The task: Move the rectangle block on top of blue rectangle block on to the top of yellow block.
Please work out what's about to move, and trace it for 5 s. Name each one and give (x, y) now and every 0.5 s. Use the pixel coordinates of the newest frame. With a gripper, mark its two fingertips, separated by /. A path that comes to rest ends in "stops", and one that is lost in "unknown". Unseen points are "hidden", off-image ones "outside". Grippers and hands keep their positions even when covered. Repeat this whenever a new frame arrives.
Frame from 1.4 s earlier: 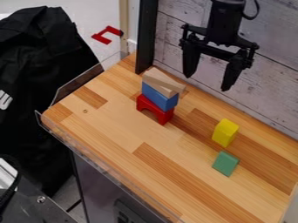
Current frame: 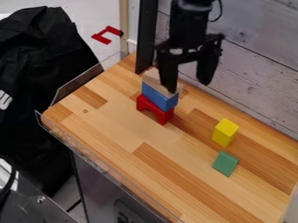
flat wooden rectangular block: (165, 80) (165, 80) (165, 80) (165, 80) (164, 81) (163, 82) (162, 83) (167, 75) (172, 68) (202, 82) (224, 99)
flat wooden rectangular block: (160, 85) (160, 85) (160, 85) (160, 85) (160, 85) (159, 86) (159, 87) (164, 80) (169, 72) (198, 87) (219, 103)
black robot gripper: (171, 92)/(205, 85) (163, 100)/(192, 85) (163, 90)/(190, 73) (161, 84)/(186, 67) (161, 88)/(183, 72) (162, 93)/(180, 79) (163, 98)/(177, 87) (167, 90)/(183, 79) (172, 82)/(188, 71) (202, 97)/(218, 86) (224, 114)/(241, 103)

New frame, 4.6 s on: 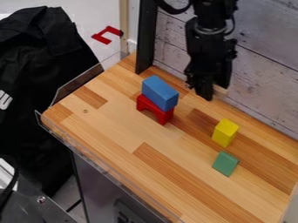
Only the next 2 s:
flat wooden rectangular block: (208, 85) (226, 102) (237, 116) (234, 121) (233, 122)
flat wooden rectangular block: (204, 89) (221, 106) (232, 120) (229, 124) (228, 126)
black robot gripper: (208, 100)/(224, 88) (226, 117)/(243, 106) (236, 131)/(253, 121) (235, 135)/(252, 124) (235, 137)/(251, 126)

